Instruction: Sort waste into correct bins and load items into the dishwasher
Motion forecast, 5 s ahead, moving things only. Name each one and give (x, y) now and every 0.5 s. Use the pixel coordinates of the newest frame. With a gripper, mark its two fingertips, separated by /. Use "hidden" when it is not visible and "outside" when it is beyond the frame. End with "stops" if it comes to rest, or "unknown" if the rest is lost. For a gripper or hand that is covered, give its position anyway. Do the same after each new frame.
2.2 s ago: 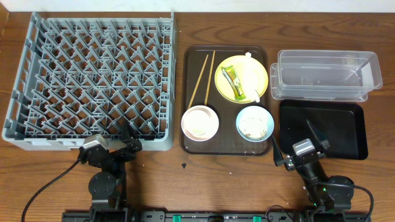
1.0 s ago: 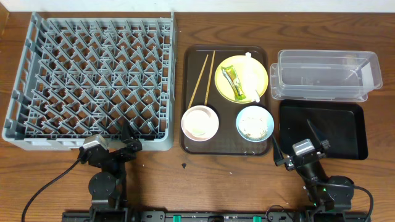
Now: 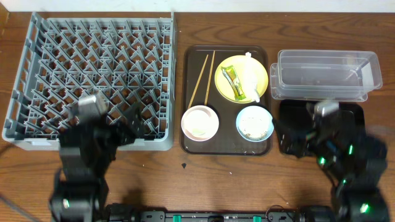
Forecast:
green-yellow snack wrapper: (233, 83) (233, 83) (233, 83) (234, 82) (245, 71) (290, 67) (300, 75) (302, 78) (302, 78) (302, 78) hidden
robot's left gripper: (108, 99)/(140, 95) (126, 89)/(154, 86) (126, 99)/(155, 97) (123, 104)/(154, 106) stops
robot's right gripper: (271, 120)/(303, 103) (259, 90)/(282, 81) (224, 81)/(251, 69) (225, 86)/(238, 81) (241, 74)/(241, 74) (301, 60)/(307, 63) (285, 47)/(300, 50) (236, 72)/(251, 67) (248, 80)/(248, 80) (242, 75)/(260, 71) (251, 90)/(251, 90)

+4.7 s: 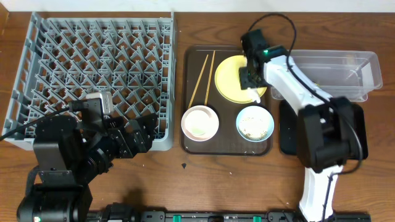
crumpled white napkin: (251, 77) (253, 69) (290, 70) (298, 81) (301, 83) stops
white cup: (199, 122) (199, 122) (199, 122) (199, 122) (199, 122) (199, 122) (200, 123) (202, 123) (201, 120) (196, 111) (187, 110)
robot's left gripper: (124, 104)/(154, 106) (124, 104)/(154, 106) (124, 104)/(154, 106) (124, 104)/(154, 106) (124, 104)/(154, 106) (124, 107)/(155, 108) (117, 118)/(149, 116) (116, 118)/(148, 114) (130, 103)/(158, 101) (172, 97)/(181, 101) (185, 107)/(189, 114)
robot's right gripper: (244, 85)/(258, 81) (249, 85)/(249, 85) (307, 63)/(307, 63) (298, 63)/(305, 69) (283, 64)/(301, 69) (240, 118)/(258, 115) (218, 126)/(230, 120) (206, 127)/(210, 125) (215, 112)/(215, 112) (203, 105)/(203, 105) (191, 103)/(191, 103)

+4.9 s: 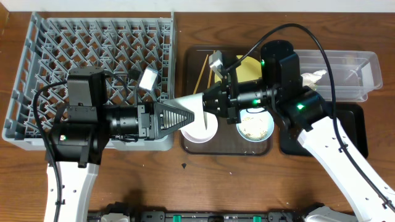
white cup: (187, 110) (187, 109) (185, 106) (165, 105) (132, 113) (114, 123) (115, 125) hidden hidden hidden hidden
light blue bowl: (255, 123) (255, 123) (255, 123) (255, 123) (255, 123) (255, 123) (255, 123) (255, 123) (255, 125) (256, 126) (274, 128)
rice and food scraps: (254, 126) (254, 126) (254, 126) (254, 126) (254, 126) (254, 126) (254, 126) (254, 126) (254, 127) (255, 129) (276, 131)
robot's left gripper: (185, 107)/(189, 113) (185, 107)/(188, 113) (180, 102)/(188, 107) (166, 101)/(180, 103) (99, 112)/(120, 103) (97, 114)/(117, 105) (99, 117)/(125, 105) (129, 111)/(156, 108) (136, 109)/(167, 113) (127, 110)/(161, 117) (127, 110)/(161, 116)
robot's right gripper: (191, 104)/(191, 104) (191, 104)/(191, 104) (190, 106)/(192, 96) (198, 102)/(201, 93) (202, 108)/(207, 101) (204, 108)/(209, 101) (205, 111)/(211, 104) (224, 114)/(233, 110) (231, 130)/(239, 128) (236, 130)/(236, 130) (257, 119)/(257, 119)

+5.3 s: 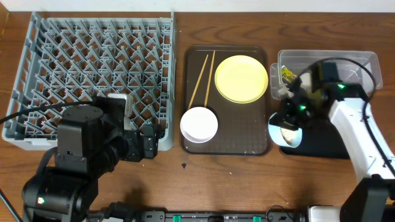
light blue bowl: (285, 129) (300, 122) (306, 115) (303, 118) (307, 118) (309, 116) (310, 115) (288, 117) (259, 122) (248, 124) (246, 123)
rice and food scraps: (288, 132) (307, 130) (316, 132) (310, 138) stops
robot's left gripper: (127, 110)/(161, 116) (127, 110)/(161, 116) (127, 110)/(161, 116) (127, 110)/(161, 116) (127, 110)/(161, 116) (127, 110)/(161, 116) (127, 110)/(161, 116) (127, 110)/(161, 116) (127, 110)/(161, 116) (127, 101)/(162, 108) (150, 85)/(180, 88)
robot's right gripper: (269, 122)/(269, 122) (299, 107)/(299, 107) (302, 108)/(302, 108) (302, 110)/(302, 110) (305, 111)/(305, 111) (308, 108)/(308, 108) (307, 110)/(307, 110) (279, 118)/(279, 118) (237, 127)/(237, 127) (229, 131)/(243, 125) (253, 104)/(267, 102)

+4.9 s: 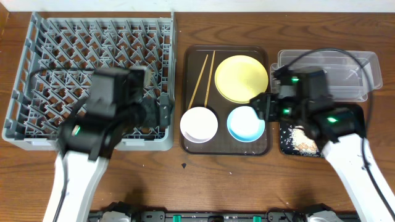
wooden chopstick: (198, 82) (198, 82) (198, 82) (198, 82) (198, 82) (198, 82) (197, 81) (184, 80) (165, 83) (165, 88) (166, 89)
robot's left gripper: (144, 92)/(175, 96) (188, 81)/(209, 87) (198, 64)/(214, 70) (194, 75)/(205, 79) (196, 78)/(205, 80) (200, 81)/(204, 82) (202, 86)/(203, 86) (184, 66)/(185, 66) (162, 73)/(163, 73) (164, 68)/(172, 69) (201, 75)/(212, 78)
robot's right gripper: (249, 104)/(264, 101) (252, 112)/(266, 109) (253, 115)/(266, 112) stops

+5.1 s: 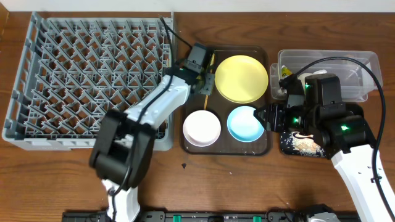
light blue bowl: (246, 123) (246, 123) (246, 123) (246, 123) (246, 123) (246, 123) (246, 123) (247, 125) (240, 120) (188, 84) (120, 62)
wooden chopstick: (209, 80) (208, 81) (203, 77) (182, 70) (162, 76) (160, 86) stops
robot's left gripper: (201, 79)/(213, 82) (208, 88)/(213, 90) (204, 88)/(205, 88) (170, 75)/(171, 75) (163, 81)/(168, 81) (176, 77)/(185, 79) (227, 107)/(238, 112) (235, 122)/(242, 125) (238, 116)/(238, 116) (155, 63)/(156, 63) (118, 63)/(119, 64)
robot's right gripper: (253, 115)/(267, 113) (254, 114)/(268, 112) (254, 115)/(269, 112) (254, 116)/(269, 114) (254, 116)/(269, 114) (254, 116)/(269, 114) (266, 119)/(283, 122) (280, 120)/(301, 128) stops

